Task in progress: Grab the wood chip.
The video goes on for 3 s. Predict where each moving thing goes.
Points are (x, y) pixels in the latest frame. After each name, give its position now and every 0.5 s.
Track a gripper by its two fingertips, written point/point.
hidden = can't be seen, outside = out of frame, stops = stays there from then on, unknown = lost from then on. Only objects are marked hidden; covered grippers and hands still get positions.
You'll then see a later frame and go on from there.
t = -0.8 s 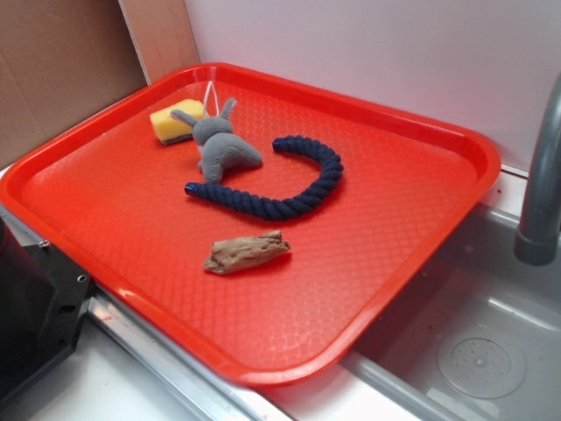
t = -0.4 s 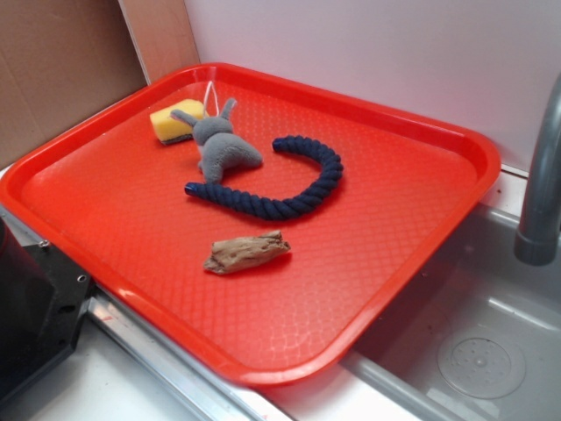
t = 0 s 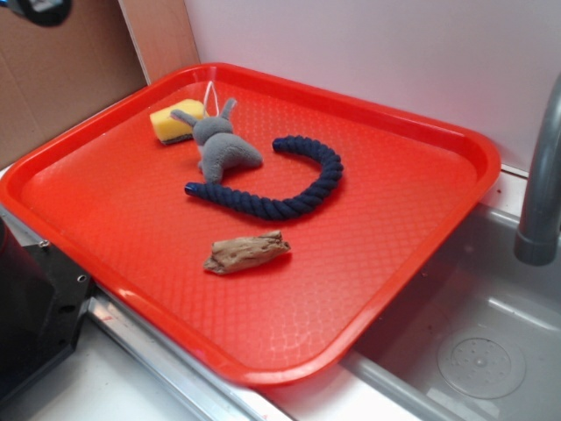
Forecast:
brown wood chip: (246, 253) (246, 253) (246, 253) (246, 253) (250, 261) (220, 178) (202, 128)
robot's right gripper: (34, 10)/(68, 24) (144, 80)/(168, 105) (215, 179)/(228, 217) (237, 245)/(248, 297) (259, 268)/(271, 307) (224, 225)/(240, 246) (186, 69)/(214, 74)

